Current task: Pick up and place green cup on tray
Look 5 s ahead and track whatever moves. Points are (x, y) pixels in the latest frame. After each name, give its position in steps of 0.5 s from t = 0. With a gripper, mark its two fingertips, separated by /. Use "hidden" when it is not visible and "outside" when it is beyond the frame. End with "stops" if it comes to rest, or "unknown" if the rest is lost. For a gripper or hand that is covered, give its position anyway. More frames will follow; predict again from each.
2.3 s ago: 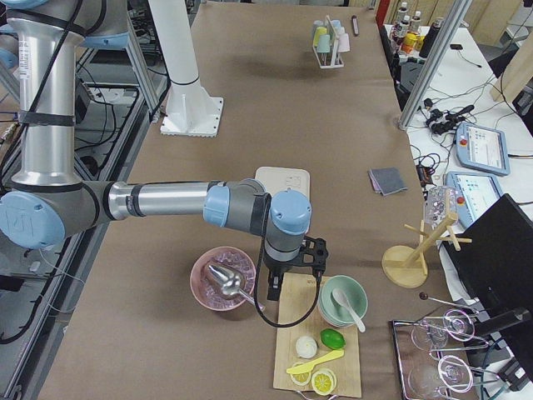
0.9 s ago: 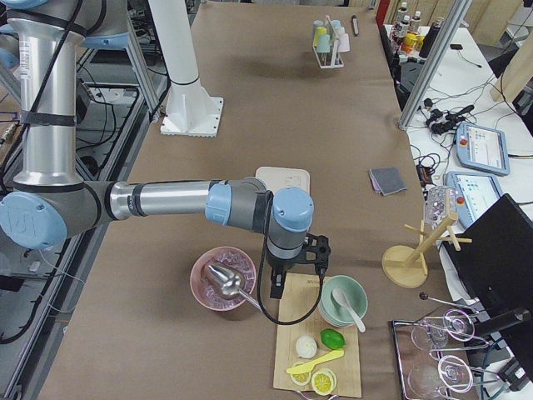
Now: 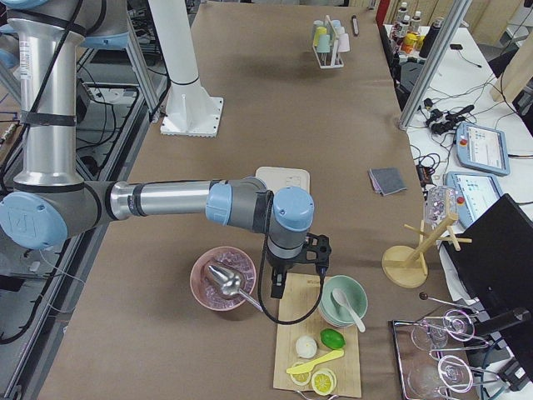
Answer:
robot's left gripper: outside outside outside outside/(322, 5) outside/(324, 7) (339, 1)/(325, 12) (335, 12)/(323, 20) (330, 23)/(319, 27) (321, 37)/(312, 37) (319, 42)/(310, 41) (319, 46)/(311, 45)
robot's right gripper: (280, 261)/(277, 292) (280, 261)/(277, 292) (280, 260)/(278, 291) (284, 251)/(282, 281) (292, 233)/(289, 259) (291, 214)/(291, 237) (286, 211)/(288, 233) (292, 222)/(293, 244) (294, 224)/(294, 245) (294, 227)/(294, 246) (294, 228)/(293, 244)

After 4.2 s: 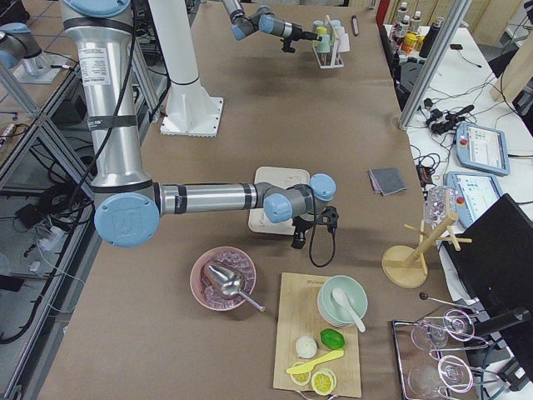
cream rectangular tray: (280, 200) (280, 200) (280, 200) (280, 200) (280, 198) (283, 192) (285, 185) (295, 170) (310, 150) (313, 141) (315, 132)
robot's left gripper: (319, 40)/(311, 39) (319, 44)/(311, 43) (319, 47)/(311, 46) (319, 48)/(311, 47) (320, 47)/(312, 47) (321, 47)/(313, 46) (324, 47)/(316, 46) (326, 46)/(318, 45) (328, 45)/(320, 44) stops
robot's right gripper: (295, 226)/(294, 246) (294, 228)/(293, 245) (293, 229)/(293, 243) (293, 232)/(293, 238) (293, 232)/(293, 236) (292, 230)/(292, 230) (295, 218)/(295, 219) (307, 199)/(307, 199) (319, 175)/(318, 176) (321, 153)/(321, 154) (318, 143)/(318, 144)

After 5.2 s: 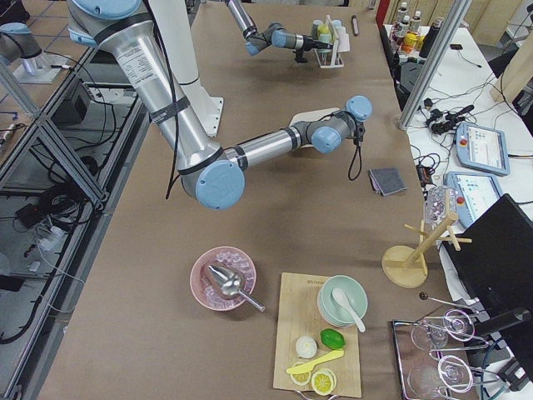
cream rectangular tray: (316, 128) (310, 124) (304, 120) (299, 118) stops
pale green cup: (324, 43) (325, 42) (325, 41) (326, 39) (327, 36) (327, 32) (326, 28) (326, 24) stops
robot's left gripper: (330, 48)/(322, 47) (331, 49)/(324, 48) (332, 49)/(325, 48) (332, 47)/(327, 45) (333, 44)/(328, 42) (332, 42)/(327, 40) (331, 38)/(327, 35) (329, 31)/(325, 28) (330, 26)/(327, 24) (331, 29)/(328, 30) (329, 28)/(325, 32)
robot's right gripper: (317, 145)/(317, 145) (315, 143)/(315, 144) (312, 140)/(312, 140) (308, 138)/(308, 139) (308, 141)/(308, 141) (313, 135)/(315, 147) (319, 156)/(321, 176) (311, 205)/(312, 227) (299, 231)/(300, 256) (288, 239)/(289, 266) (275, 256)/(276, 285)

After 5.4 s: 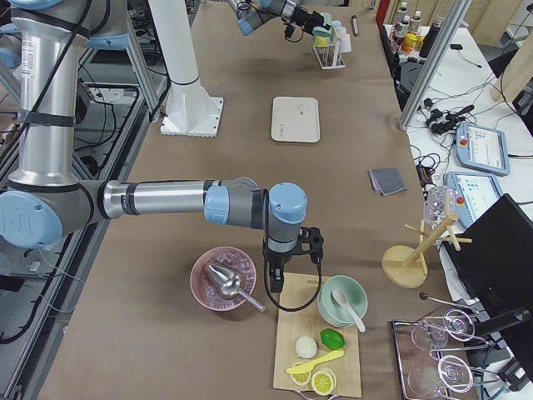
pale green cup: (323, 26) (315, 40) (309, 53) (306, 66) (306, 82) (306, 97) (305, 105) (301, 104) (297, 103) stops
robot's left gripper: (326, 34)/(321, 42) (321, 43)/(313, 55) (317, 54)/(306, 64) (314, 73)/(302, 81) (313, 92)/(302, 98) (316, 103)/(306, 110) (309, 114)/(298, 120) (302, 115)/(290, 119) stops

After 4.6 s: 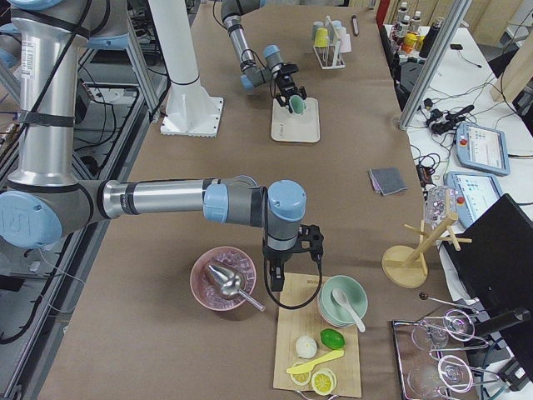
robot's left gripper: (302, 110)/(291, 114) (303, 112)/(291, 116) (303, 112)/(291, 116) (304, 109)/(288, 115) (301, 103)/(285, 108) (299, 94)/(283, 99) (314, 82)/(299, 90) (330, 66)/(318, 79) (347, 31)/(334, 45) (342, 0)/(333, 12) outside/(311, 4)

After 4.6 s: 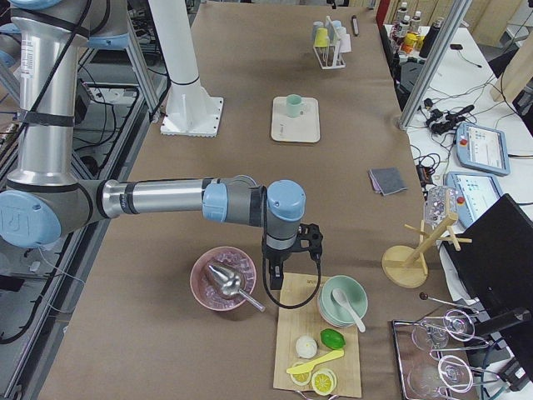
robot's left gripper: outside/(328, 8) outside/(306, 3) outside/(300, 2) outside/(298, 1) outside stops

